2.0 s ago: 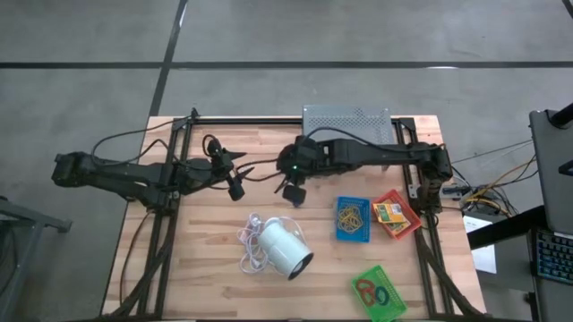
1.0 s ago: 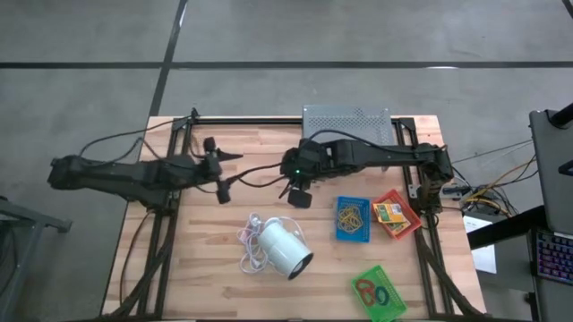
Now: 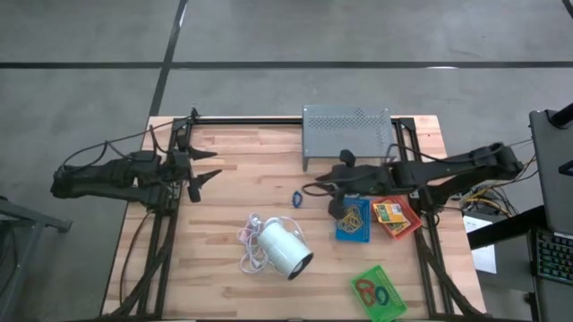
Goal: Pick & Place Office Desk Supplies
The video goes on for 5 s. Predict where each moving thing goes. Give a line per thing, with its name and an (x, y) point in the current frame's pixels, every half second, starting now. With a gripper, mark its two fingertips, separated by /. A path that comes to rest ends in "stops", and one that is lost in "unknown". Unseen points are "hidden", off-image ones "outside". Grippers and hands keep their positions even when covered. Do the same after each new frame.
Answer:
robot's right gripper: (314, 183)/(315, 179) (326, 184)/(327, 180) (321, 186)/(322, 183) (318, 190)/(319, 186) (311, 199)/(313, 190) (303, 205)/(304, 193) (302, 208)/(303, 194) (298, 211)/(298, 197) (299, 211)/(299, 197) (295, 214)/(295, 201) (296, 213)/(296, 201)

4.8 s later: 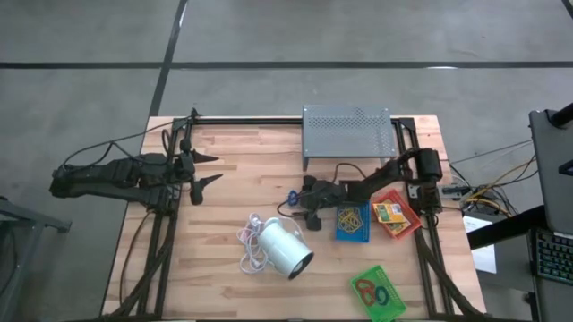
blue hair tie: (293, 198) (295, 199) (297, 203) (297, 202) (301, 199) (303, 194) (306, 188) (313, 180) (332, 206) (355, 239) (373, 266)
robot's right gripper: (294, 214)/(293, 201) (299, 213)/(299, 203) (300, 212)/(300, 205) (300, 207)/(300, 206) (302, 201)/(302, 200) (302, 196)/(302, 195) (302, 189)/(302, 188) (311, 176)/(311, 175) (326, 195)/(327, 194) (350, 226)/(351, 226) (372, 265)/(373, 265)

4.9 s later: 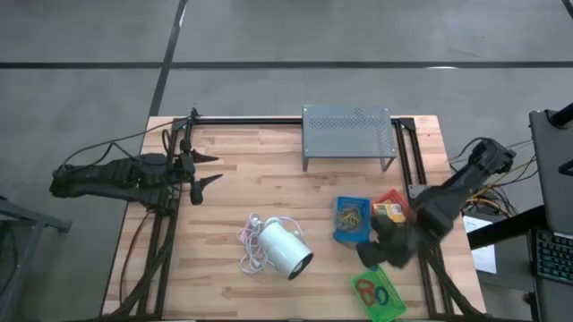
blue hair tie: (373, 266) hidden hidden hidden hidden hidden hidden (371, 290) stops
robot's right gripper: (367, 259)/(368, 259) (378, 283)/(379, 283) (374, 290)/(375, 290) (371, 293)/(372, 292) (370, 292)/(374, 290) (369, 290)/(378, 287) (371, 284)/(379, 281) (357, 247)/(363, 243) (345, 208)/(352, 201) (336, 196)/(342, 188) (338, 176)/(342, 167)

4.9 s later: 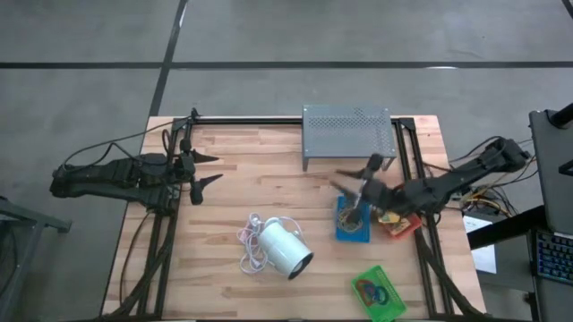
robot's right gripper: (329, 182)/(333, 172) (365, 166)/(369, 157) (377, 163)/(380, 155) (386, 151)/(391, 144) (390, 149)/(395, 143) (379, 159)/(384, 153) (391, 145)/(396, 142) (386, 169)/(388, 164) (392, 191)/(399, 188) (398, 190)/(407, 186) (398, 188)/(403, 178)

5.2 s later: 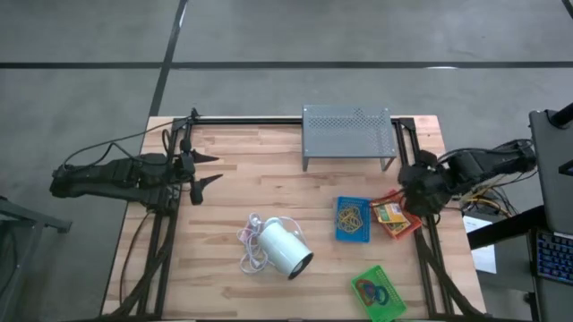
red basket with small boxes: (395, 214) (395, 214) (395, 214) (395, 214) (395, 214) (393, 214) (389, 216) (389, 216) (393, 221) (386, 195) (381, 167)
robot's right gripper: (401, 190)/(403, 180) (393, 189)/(391, 180) (389, 194)/(386, 185) (387, 201)/(383, 193) (383, 200)/(380, 192) (385, 199)/(384, 195) (384, 198)/(384, 197) (390, 197)/(390, 196) (392, 203)/(392, 203) (388, 180)/(388, 180) (388, 148)/(388, 148)

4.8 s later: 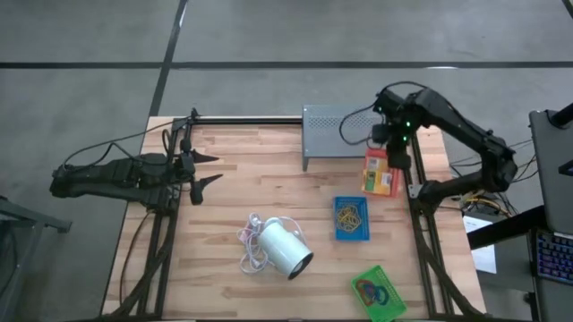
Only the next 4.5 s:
red basket with small boxes: (381, 173) (381, 157) (372, 140) (372, 139) stops
robot's right gripper: (386, 156)/(386, 156) (385, 140)/(385, 140) (375, 125)/(375, 125) (379, 124)/(379, 124) (379, 125)/(379, 122) (379, 94)/(381, 89) (372, 128)/(374, 123) (370, 163)/(373, 156) (370, 166)/(372, 157) (369, 160)/(372, 151)

